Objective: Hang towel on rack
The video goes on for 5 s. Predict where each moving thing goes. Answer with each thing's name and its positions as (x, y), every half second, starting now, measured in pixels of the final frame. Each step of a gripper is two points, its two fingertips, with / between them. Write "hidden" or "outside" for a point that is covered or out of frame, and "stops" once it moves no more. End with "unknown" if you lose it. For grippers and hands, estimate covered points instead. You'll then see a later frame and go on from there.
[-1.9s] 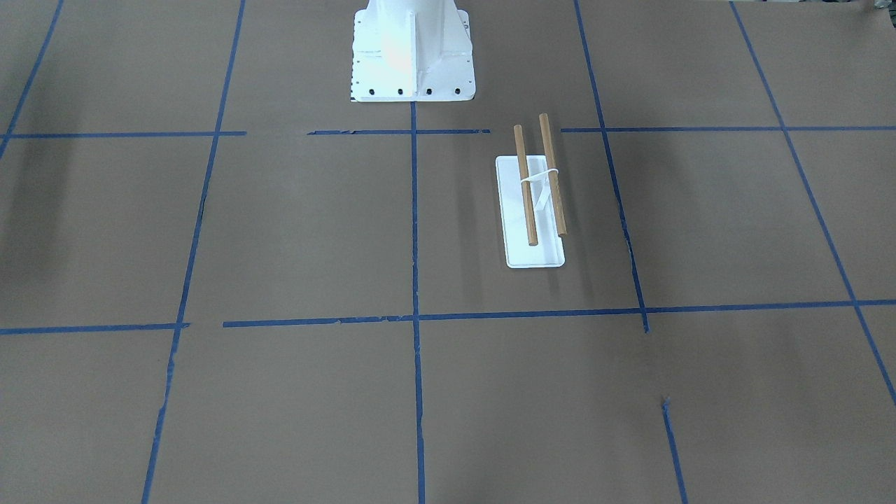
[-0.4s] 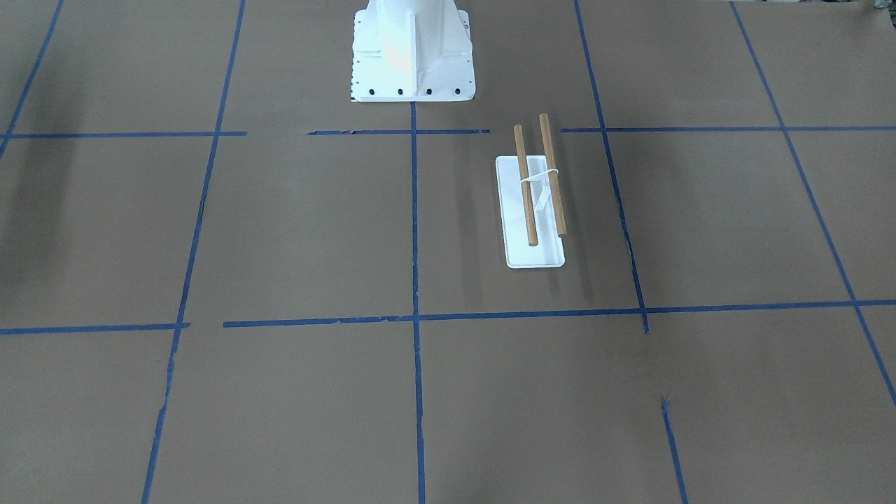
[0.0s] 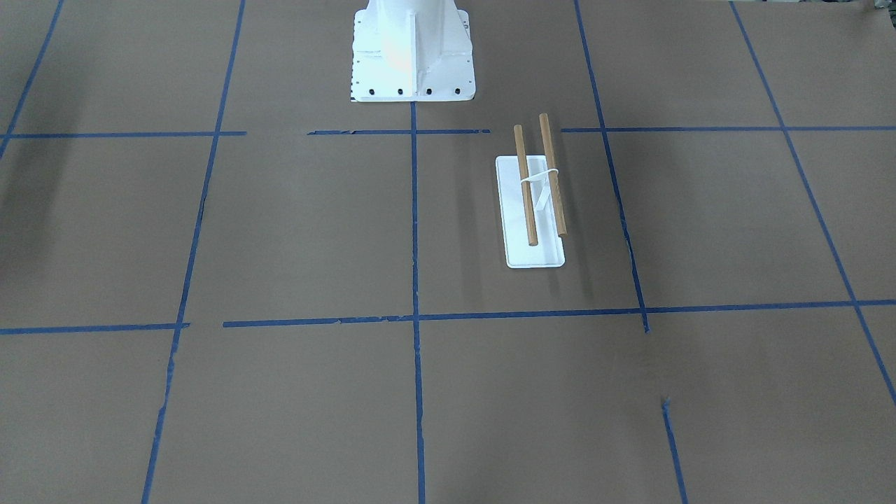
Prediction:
purple towel: hidden hidden hidden hidden hidden hidden (35, 230) (144, 211) (318, 180) (361, 172) (375, 159)
robot's left gripper: outside outside outside outside outside outside outside outside/(871, 187) (721, 201)/(684, 192) (529, 173)/(495, 180) (467, 160)/(438, 181)
robot's right gripper: outside outside outside outside outside outside outside (88, 153)/(87, 153) (269, 116)/(269, 116) (342, 102)/(342, 102) (364, 84)/(364, 84)

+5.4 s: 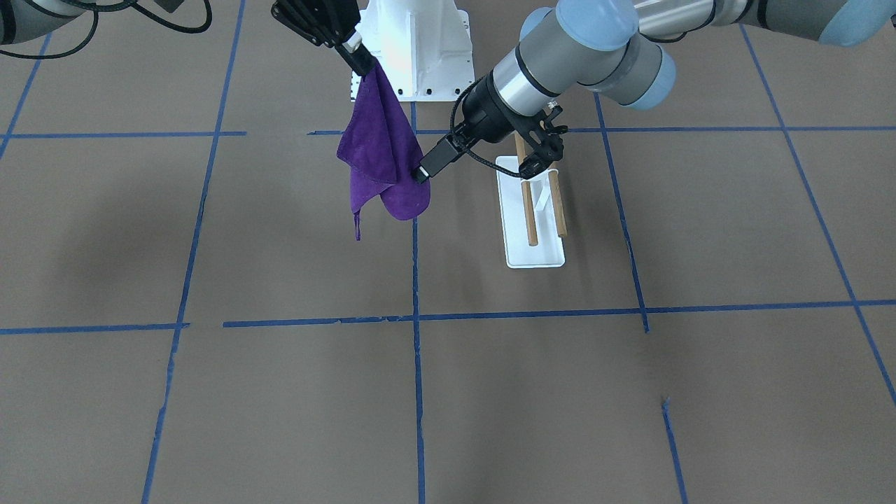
purple towel: (382, 148) (377, 138) (383, 130) (391, 122) (397, 114) (412, 124) (448, 174) (484, 205) (518, 200) (540, 198) (547, 200)
robot's left gripper: (445, 154)/(416, 177) (434, 153)/(406, 177) (429, 152)/(401, 176) (426, 151)/(398, 176) (420, 156)/(399, 175) (414, 169)/(412, 170) (432, 190)/(432, 191) (479, 199)/(478, 199) (546, 194)/(545, 194) (597, 204)/(597, 204) (608, 212)/(608, 213)
robot's right gripper: (369, 76)/(368, 76) (372, 62)/(372, 62) (382, 51)/(382, 51) (400, 39)/(400, 39) (408, 29)/(408, 29) (397, 22)/(397, 22) (374, 36)/(356, 41) (335, 49)/(301, 59) (307, 79)/(274, 84) (253, 133)/(217, 131) (232, 156)/(195, 150)

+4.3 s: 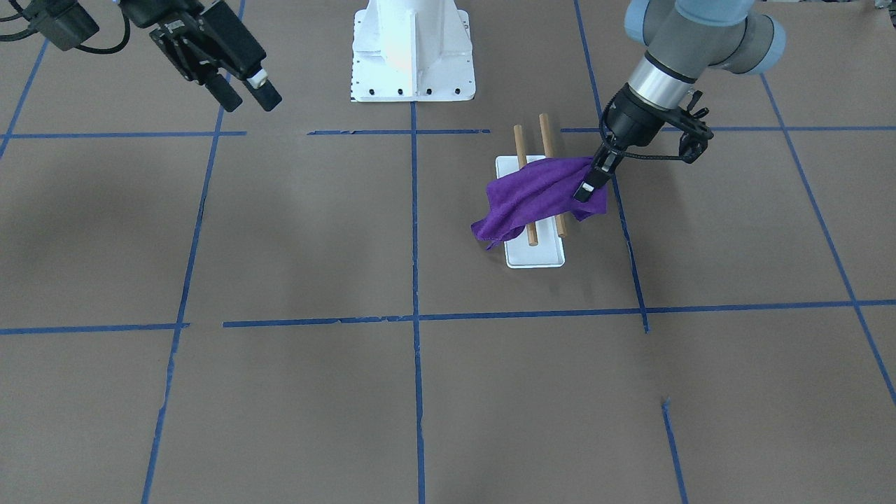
robot's left gripper: (580, 199)/(579, 200) (606, 209)/(606, 209) (608, 214)/(608, 215) (615, 206)/(608, 225) (683, 216)/(659, 233) (817, 222)/(773, 227) outside outside outside outside outside
robot's right gripper: (278, 110)/(244, 110) (237, 152)/(199, 147) (230, 159)/(192, 153) (228, 162)/(191, 155) (166, 186)/(123, 178) (22, 219)/outside outside outside outside outside outside

